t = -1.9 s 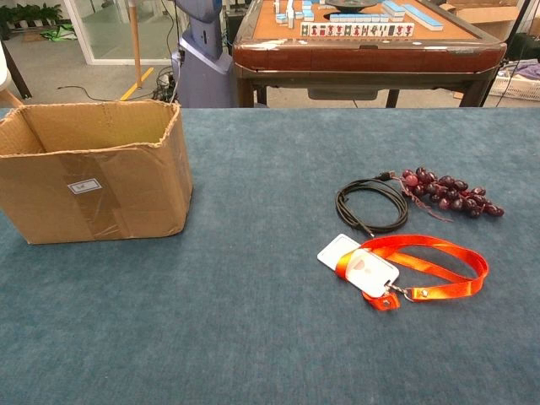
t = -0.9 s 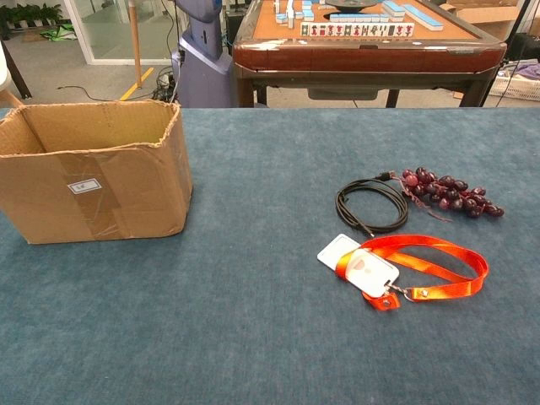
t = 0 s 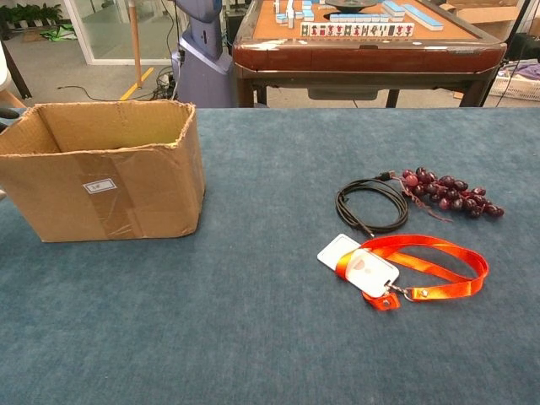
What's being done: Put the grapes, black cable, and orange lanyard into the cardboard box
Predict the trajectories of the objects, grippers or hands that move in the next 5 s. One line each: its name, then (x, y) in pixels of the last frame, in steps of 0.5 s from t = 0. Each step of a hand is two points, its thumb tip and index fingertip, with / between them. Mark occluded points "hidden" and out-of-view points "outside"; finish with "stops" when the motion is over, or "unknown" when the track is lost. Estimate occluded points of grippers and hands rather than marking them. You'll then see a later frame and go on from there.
cardboard box: (105, 170) (157, 169) (230, 173) (287, 175) (300, 177) stops
coiled black cable: (372, 205) (372, 205) (372, 205) (392, 205) (401, 203) stops
left robot hand: (4, 195)/(19, 115) (58, 195)/(78, 111) (119, 201)/(145, 114) (170, 206)/(198, 116) (142, 205)/(170, 116) (0, 202)/(30, 121) outside outside outside outside outside
right robot hand: outside outside outside outside outside outside outside outside outside (497, 175)/(479, 119) (451, 196)/(434, 145)

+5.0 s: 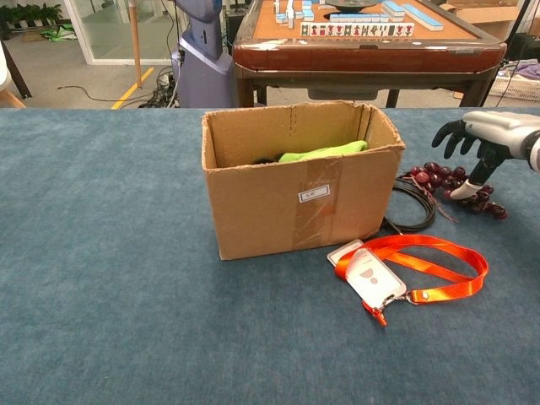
bunch of dark red grapes: (457, 189) (456, 190) (463, 184) (479, 127) (466, 59) (371, 50) (292, 110) (265, 150) stops
right robot hand: (451, 196)/(434, 145) (435, 204)/(417, 164) (440, 185)/(430, 160) (452, 129)/(442, 99) (435, 65)/(424, 24) (344, 57)/(332, 19) (292, 96)/(256, 28) (339, 72)/(294, 6) (485, 74)/(440, 2) (498, 149)/(467, 117) (478, 197)/(448, 170)

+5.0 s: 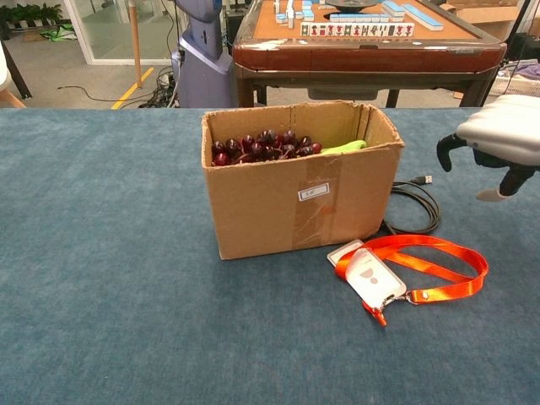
coiled black cable: (405, 207) (405, 207) (405, 207) (406, 207) (411, 194) (422, 147) (420, 108) (402, 82) (356, 115) (327, 140) (327, 140)
right robot hand: (478, 197)/(448, 170) (466, 214)/(440, 194) (447, 228)/(426, 212) (440, 228)/(430, 218) (442, 208)/(439, 202) (455, 149)/(454, 142) (460, 98)/(460, 88) (443, 66)/(442, 54) (394, 97)/(365, 58) (388, 120)/(326, 48) (451, 174)/(378, 105)

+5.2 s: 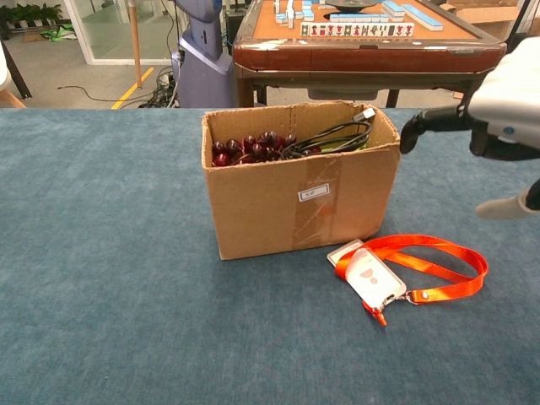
orange lanyard with badge holder: (405, 273) (405, 273) (405, 273) (405, 273) (405, 273) (405, 273) (406, 274) (404, 273) (395, 275) (366, 271) (310, 241)
right robot hand: (478, 211)/(405, 152) (456, 276)/(409, 241) (433, 301)/(405, 274) (408, 308)/(389, 289) (396, 311)/(382, 295) (388, 311)/(378, 299) (384, 311)/(379, 303) (389, 306)/(385, 300) (390, 289)/(385, 283) (364, 246)/(358, 238) (302, 170)/(292, 159)

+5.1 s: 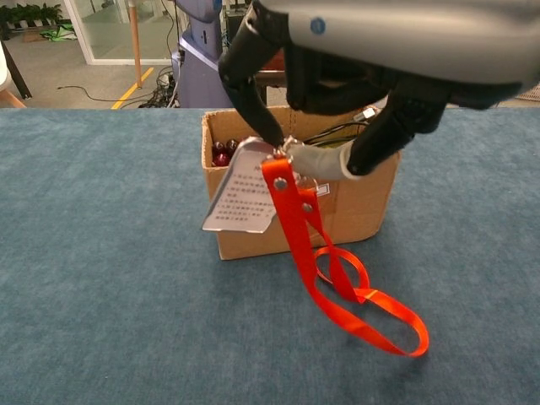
orange lanyard with badge holder: (299, 235) (266, 150) (300, 141) (304, 171) (299, 207) (298, 218) stops
right robot hand: (289, 155)/(279, 143) (273, 27)/(263, 7) (321, 12)/(314, 7) (341, 56)/(331, 32) (357, 94)/(321, 36) (375, 114)/(302, 27) (382, 194)/(286, 127) (360, 221)/(267, 180) (342, 238)/(257, 213) (316, 247)/(242, 230) (297, 241)/(235, 229)

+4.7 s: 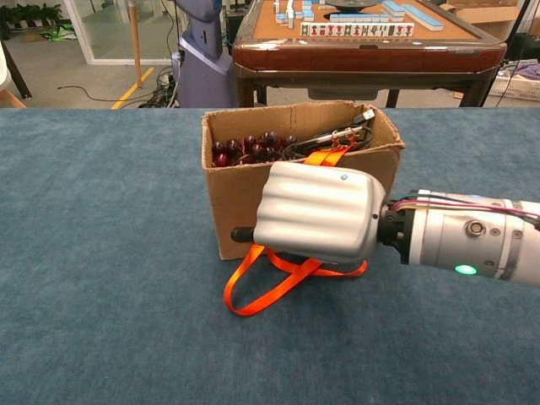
orange lanyard with badge holder: (298, 218) (298, 218) (298, 214) (298, 216) (298, 216) (298, 216) (298, 216) (294, 217) (280, 218) (255, 213) (252, 170)
right robot hand: (305, 250)/(235, 235) (292, 235)/(235, 224) (285, 223)/(243, 217) (275, 228)/(251, 222) (264, 237)/(247, 234) (257, 240)/(243, 237) (258, 236)/(248, 234) (251, 234)/(243, 232) (233, 213)/(224, 209) (209, 140)/(205, 133) (226, 59)/(222, 52)

